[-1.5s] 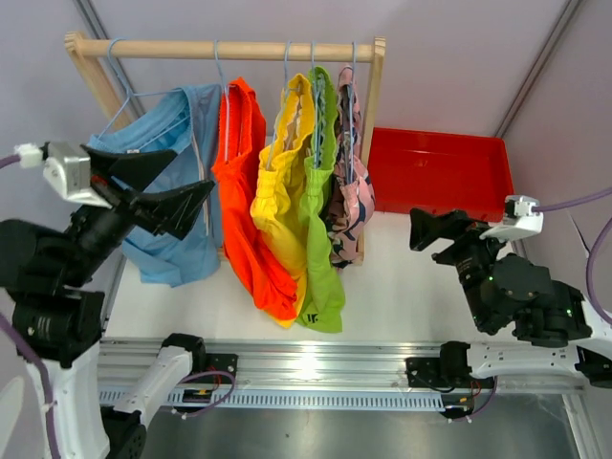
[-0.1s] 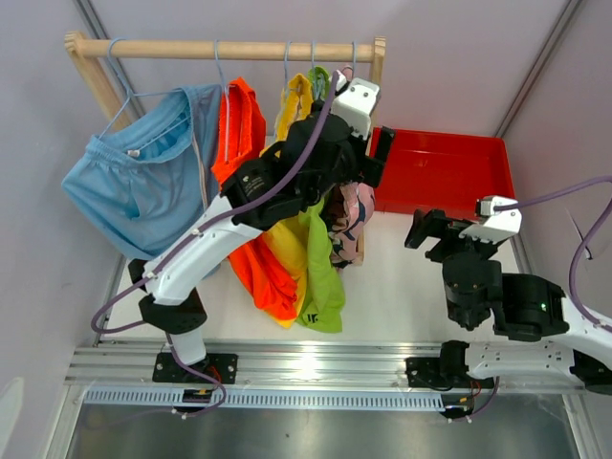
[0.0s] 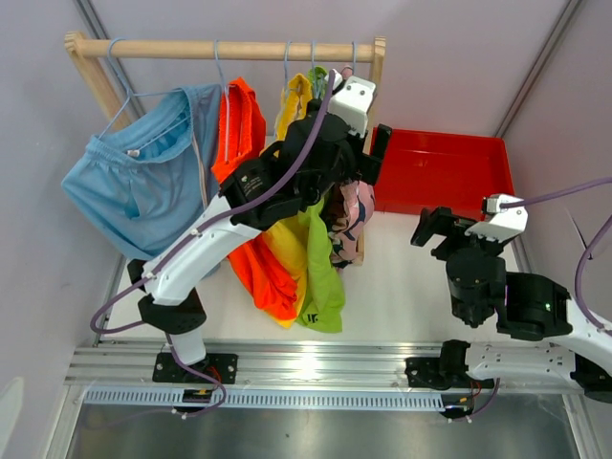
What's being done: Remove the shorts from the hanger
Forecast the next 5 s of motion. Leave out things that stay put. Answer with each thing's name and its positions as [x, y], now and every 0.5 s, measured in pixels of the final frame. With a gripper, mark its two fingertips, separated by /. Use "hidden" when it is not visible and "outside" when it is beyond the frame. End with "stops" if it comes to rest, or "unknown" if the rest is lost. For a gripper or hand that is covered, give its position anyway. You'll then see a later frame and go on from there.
pink patterned shorts: [349, 184] [349, 184] [348, 183] [330, 172] [300, 172] [305, 171] [306, 171] [306, 171] [304, 172] [297, 182] [276, 244]
lime green shorts: [319, 210] [319, 210] [318, 211] [298, 220] [275, 223] [271, 224] [273, 223] [274, 223] [273, 223] [271, 222] [270, 201]
yellow shorts: [284, 196] [284, 196] [283, 196] [270, 201] [248, 205] [245, 204] [245, 203] [245, 203] [244, 202] [243, 200] [242, 195]
orange shorts: [249, 203] [249, 203] [249, 203] [246, 205] [227, 208] [224, 208] [223, 208] [223, 208] [223, 207] [221, 204] [215, 198]
light blue wire hanger: [351, 120] [351, 120] [349, 119] [316, 117] [279, 115] [282, 115] [283, 115] [283, 115] [278, 111] [266, 113] [253, 210]
light blue wire hanger: [317, 115] [317, 115] [316, 115] [295, 117] [258, 119] stops
light blue wire hanger: [283, 117] [283, 117] [283, 117] [275, 117] [249, 119] stops
light blue wire hanger: [228, 117] [228, 117] [228, 117] [227, 117] [216, 117] stops
robot's left gripper: [338, 135]/[380, 152] [337, 139]/[374, 151] [349, 148]/[355, 150] [304, 140]/[304, 140] [274, 138]/[280, 138] [278, 136]/[287, 136] [271, 127]/[287, 128] [272, 129]/[283, 129] [282, 122]/[282, 122] [260, 133]/[260, 133] [229, 230]/[229, 230]
robot's right gripper: [425, 209]/[469, 219] [437, 212]/[479, 223] [440, 216]/[482, 228] [435, 220]/[477, 231] [430, 221]/[472, 231] [430, 222]/[471, 232] [429, 223]/[471, 233] [429, 223]/[471, 234] [429, 225]/[471, 235] [422, 223]/[464, 230] [357, 220]/[397, 202]

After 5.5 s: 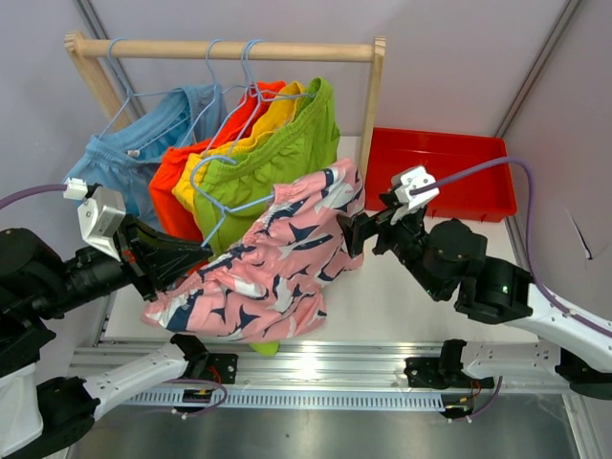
pink patterned shorts: [268, 264] [278, 265] [298, 252] [321, 235] [345, 227] [312, 282] [411, 196] [504, 131] [458, 173] [451, 176] [451, 176]
light blue wire hanger: [239, 229] [245, 234] [256, 226] [266, 216] [269, 193] [271, 159] [265, 185] [272, 188] [289, 143] [323, 106] [340, 100]
robot's left gripper: [214, 248]/[214, 248] [215, 258]/[215, 258] [225, 249]/[225, 249] [236, 243]/[236, 243] [240, 239]/[240, 239] [251, 203]/[251, 203] [246, 227]/[246, 227] [257, 226]/[257, 226] [277, 169]/[277, 169] [316, 135]/[316, 135] [337, 125]/[337, 125]
robot's right gripper: [340, 215]/[380, 194] [331, 201]/[334, 199] [389, 177]/[389, 177] [423, 155]/[423, 155] [452, 146]/[452, 146] [365, 207]/[365, 207] [483, 104]/[483, 104] [510, 33]/[510, 33] [439, 106]/[469, 118] [434, 157]/[464, 173] [436, 180]/[466, 196]

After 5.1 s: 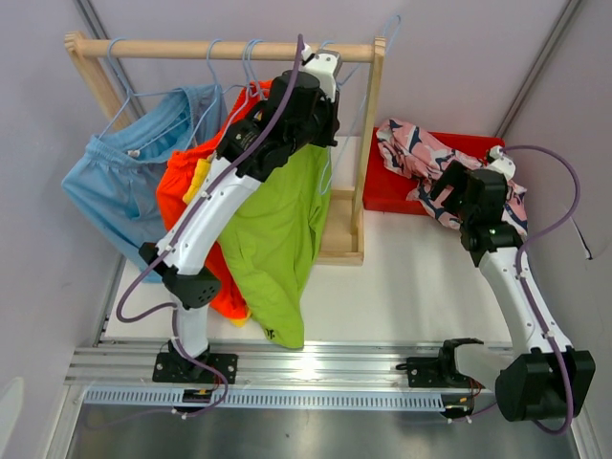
lime green shorts: [275, 208] [275, 208] [275, 208] [275, 208] [275, 208] [275, 208] [275, 208] [273, 205] [263, 226] [246, 269] [243, 282]
light blue wire hanger: [345, 98] [346, 90] [345, 101] [341, 126] [336, 121] [340, 130] [339, 132] [339, 129] [337, 126] stops
light blue wire hanger: [261, 120] [261, 120] [261, 120] [261, 120] [261, 120] [261, 120] [261, 120] [258, 117] [245, 147] [225, 208] [216, 242]
robot's left gripper: [337, 126]/[337, 126] [328, 142]/[342, 147] [291, 161]/[329, 175] [195, 151]/[238, 162] [227, 140]/[267, 150] [229, 137]/[265, 145] [238, 137]/[263, 143] [252, 139]/[252, 139] [215, 144]/[215, 144] [206, 232]/[206, 232] [191, 270]/[191, 270]
robot's right gripper: [435, 185]/[465, 201] [427, 195]/[458, 210] [425, 200]/[457, 214] [416, 206]/[449, 220] [423, 211]/[456, 225] [425, 215]/[459, 229] [423, 222]/[456, 236] [422, 224]/[456, 238] [423, 219]/[457, 232] [389, 202]/[417, 191] [331, 228]/[357, 204]

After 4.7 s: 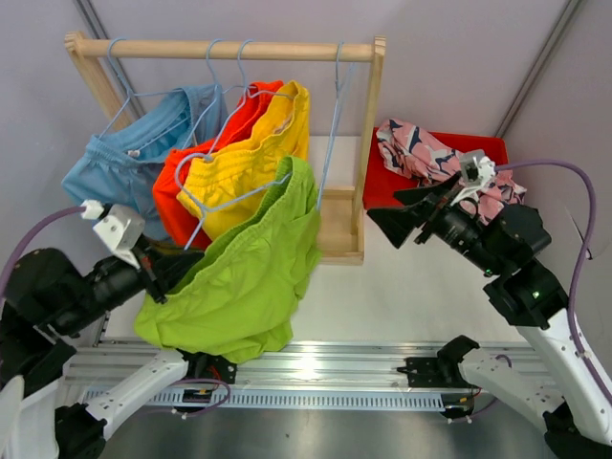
lime green shorts: [239, 277] [245, 285] [248, 291] [249, 290] [295, 282] [332, 265] [452, 185] [453, 178] stops
light blue wire hanger: [334, 124] [342, 124] [346, 124] [339, 128] [333, 124] [331, 128] [327, 126] [327, 126] [329, 127] stops
light blue wire hanger: [220, 228] [214, 250] [210, 269] [212, 258] [212, 207] [229, 202] [239, 194] [263, 146] [289, 108] [307, 104] [286, 131]
robot's left gripper: [204, 250]/[204, 250] [188, 276]/[188, 276] [191, 287]/[191, 287] [192, 278]/[192, 278] [197, 260]/[197, 260] [215, 209]/[215, 209] [224, 234]/[224, 234] [253, 187]/[253, 187] [280, 119]/[280, 119] [305, 132]/[305, 132] [251, 146]/[282, 152]
robot's right gripper: [369, 209]/[394, 192] [327, 227]/[355, 203] [319, 227]/[348, 202] [340, 217]/[340, 217] [401, 212]/[401, 212] [342, 249]/[342, 249] [561, 79]/[561, 79] [494, 63]/[494, 63] [428, 155]/[450, 167] [439, 168]/[463, 182] [435, 182]/[464, 197]

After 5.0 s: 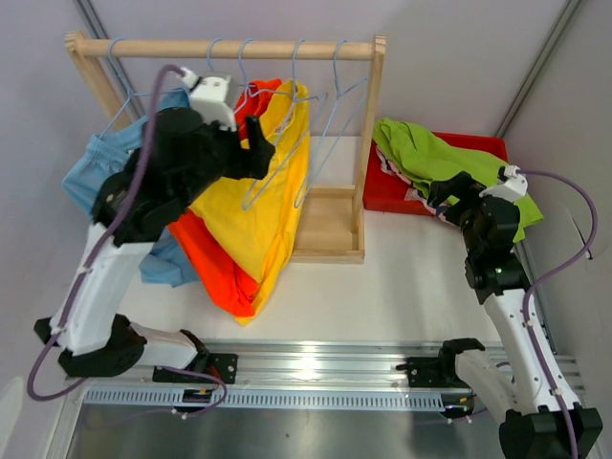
yellow shorts: [256, 194] [254, 194] [254, 194] [252, 189] [246, 226] [240, 273] [247, 281] [256, 284] [259, 282] [256, 281] [269, 276]
light blue wire hanger: [283, 134] [295, 119] [298, 122] [302, 124] [308, 124] [312, 124] [309, 124] [307, 124] [298, 124] stops
light blue wire hanger: [247, 120] [247, 120] [243, 118] [237, 110] [231, 167] [228, 239] [232, 238] [236, 231] [238, 224] stops
robot's left gripper: [238, 143]/[272, 149] [198, 134]/[237, 138] [220, 136]/[242, 139] [229, 128]/[229, 128] [189, 183]/[189, 183] [206, 257]/[206, 257] [195, 264]/[195, 264] [211, 246]/[211, 246] [213, 237]/[213, 237] stops
robot's right gripper: [435, 183]/[464, 198] [437, 194]/[467, 209] [442, 202]/[473, 218] [442, 205]/[473, 220] [436, 208]/[468, 217] [417, 207]/[442, 194] [401, 210]/[419, 193] [350, 232]/[369, 207] [370, 233]/[392, 206] [343, 225]/[363, 200] [346, 204]/[346, 204]

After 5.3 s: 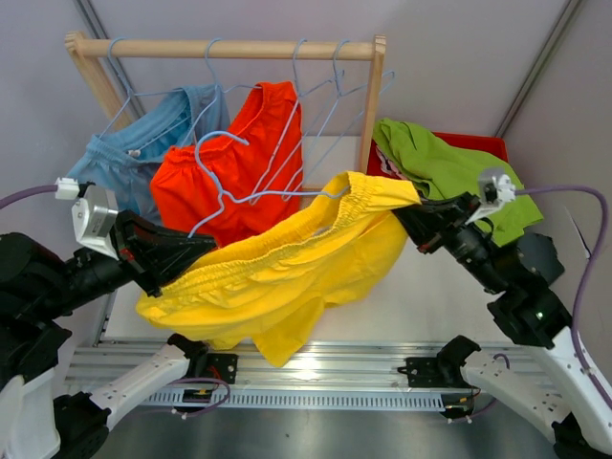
yellow shorts: [287, 269] [294, 269] [307, 277] [321, 289] [502, 155] [502, 156] [468, 177] [473, 181] stops
orange shorts: [229, 195] [229, 195] [229, 195] [229, 195] [229, 195] [229, 195] [229, 195] [229, 195] [229, 195] [229, 194] [240, 178]
light blue wire hanger: [246, 222] [252, 219] [222, 171] [198, 157] [181, 184] [229, 153] [258, 124] [267, 126] [266, 132] [269, 129] [269, 124]
light blue wire hanger: [214, 117] [214, 117] [214, 117] [214, 117] [214, 117] [214, 117] [214, 117] [214, 117] [214, 117] [214, 116] [201, 110]
robot's left gripper: [216, 238]/[216, 238] [219, 238]/[219, 238] [208, 225]/[208, 225] [192, 192]/[192, 192] [182, 216]/[182, 216] [226, 169]/[226, 169] [252, 121]/[252, 121] [232, 140]/[266, 146] [145, 141]/[191, 146] [177, 122]/[215, 123] [203, 127]/[203, 127]
robot's right gripper: [392, 200]/[392, 200] [405, 203]/[405, 203] [386, 212]/[387, 212] [370, 211]/[370, 210] [562, 60]/[563, 60] [525, 42]/[525, 43] [428, 160]/[447, 172] [420, 176]/[447, 186] [409, 206]/[436, 213] [411, 220]/[439, 227] [410, 224]/[436, 230]

